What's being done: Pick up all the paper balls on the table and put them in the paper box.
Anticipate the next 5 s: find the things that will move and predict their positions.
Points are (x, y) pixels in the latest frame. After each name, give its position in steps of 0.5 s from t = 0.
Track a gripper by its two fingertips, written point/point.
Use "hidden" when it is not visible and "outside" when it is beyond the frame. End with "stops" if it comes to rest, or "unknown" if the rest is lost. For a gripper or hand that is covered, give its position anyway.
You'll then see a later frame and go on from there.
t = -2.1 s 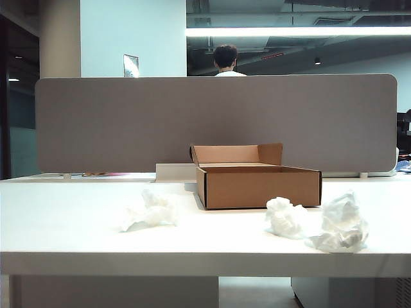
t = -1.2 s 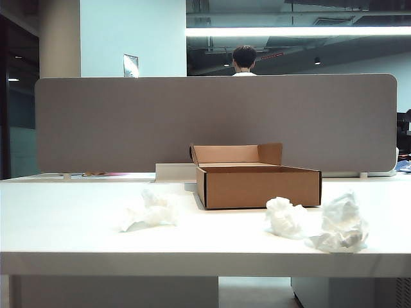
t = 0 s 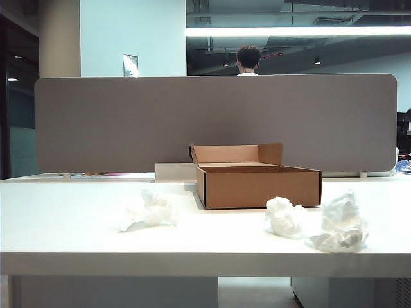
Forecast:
white crumpled paper ball: (151, 211) (151, 211) (151, 211) (151, 211) (151, 211) (151, 212) (153, 213) (172, 183) (200, 114) (213, 126) hidden
white crumpled paper ball: (340, 225) (340, 225) (340, 225) (340, 225) (340, 225) (339, 225) (336, 223) (317, 185) (284, 103) (270, 129) (262, 145)
robot's left gripper: outside outside (54, 109)/(55, 108) (109, 156)/(117, 153) (111, 181)/(146, 173) (138, 191)/(175, 186) (157, 210)/(166, 210) (171, 185)/(172, 184) (198, 113)/(199, 113) (216, 132)/(217, 132) (207, 149)/(234, 145)
robot's right gripper: outside outside (391, 146)/(391, 147) (373, 172)/(377, 173) (327, 169)/(367, 184) (324, 207)/(365, 223) (338, 233)/(354, 238) (321, 203)/(322, 203) (290, 112)/(291, 113) (275, 144)/(276, 144) (257, 150)/(289, 156)

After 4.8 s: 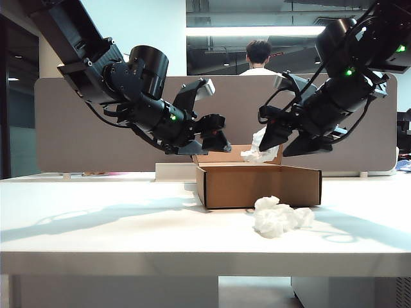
white crumpled paper ball: (261, 148) (264, 138) (256, 133) (260, 137) (259, 132) (255, 127) (259, 128) hidden (263, 180) stops
robot's left gripper: (209, 152)/(232, 149) (202, 124)/(229, 116) (224, 138)/(252, 132) (214, 149)/(243, 148) (225, 142)/(252, 136) (230, 128)/(258, 122) (244, 119)/(274, 112) (253, 119)/(255, 119) (228, 152)/(240, 151) (253, 180)/(288, 168) (242, 146)/(277, 140)
robot's right gripper: (261, 151)/(284, 156) (263, 141)/(296, 146) (251, 136)/(284, 146) (244, 136)/(275, 150) (255, 118)/(288, 127) (251, 114)/(287, 124) (249, 111)/(284, 122) (245, 113)/(280, 126) (280, 71)/(319, 83) (293, 87)/(336, 99) (293, 87)/(336, 99)

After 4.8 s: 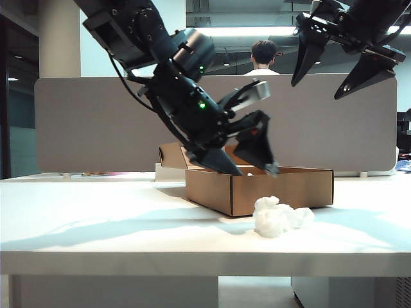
white crumpled paper ball: (263, 180) (263, 180) (263, 180) (263, 180) (263, 180) (263, 180) (264, 180) (265, 180) (264, 179) (256, 179) (251, 180)
white crumpled paper ball: (281, 218) (281, 218) (281, 218) (281, 219) (280, 203) (267, 125) hidden hidden hidden hidden hidden
brown cardboard box: (248, 180) (248, 180) (248, 180) (248, 180) (248, 180) (248, 180) (248, 180) (248, 180) (247, 180) (241, 179) (237, 178)
robot's left gripper: (243, 175)/(279, 173) (257, 133)/(294, 121) (259, 196)/(298, 193) (270, 208)/(286, 209) (277, 201)/(278, 201) (262, 107)/(263, 107) (227, 114)/(249, 116) (232, 149)/(237, 149) (244, 203)/(247, 203) (202, 191)/(204, 191) (183, 191)/(184, 192)
robot's right gripper: (293, 87)/(336, 99) (293, 88)/(336, 99) (293, 91)/(336, 104) (290, 90)/(333, 105) (290, 90)/(333, 105) (290, 90)/(333, 105) (291, 91)/(334, 106) (319, 106)/(324, 108) (318, 105)/(322, 107) stops

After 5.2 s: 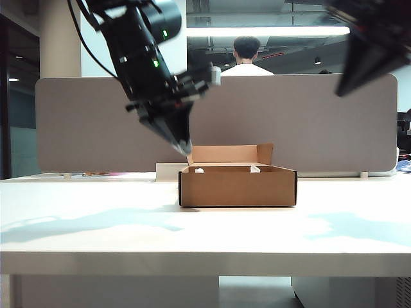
robot's left gripper: (185, 154)/(187, 154) (134, 133)/(135, 133) (104, 129)/(105, 128) (77, 93)/(78, 93) (60, 53)/(61, 53) (49, 40)/(50, 40) (55, 29)/(56, 29) outside outside outside outside
robot's right gripper: (341, 97)/(341, 97) outside outside outside outside outside stops

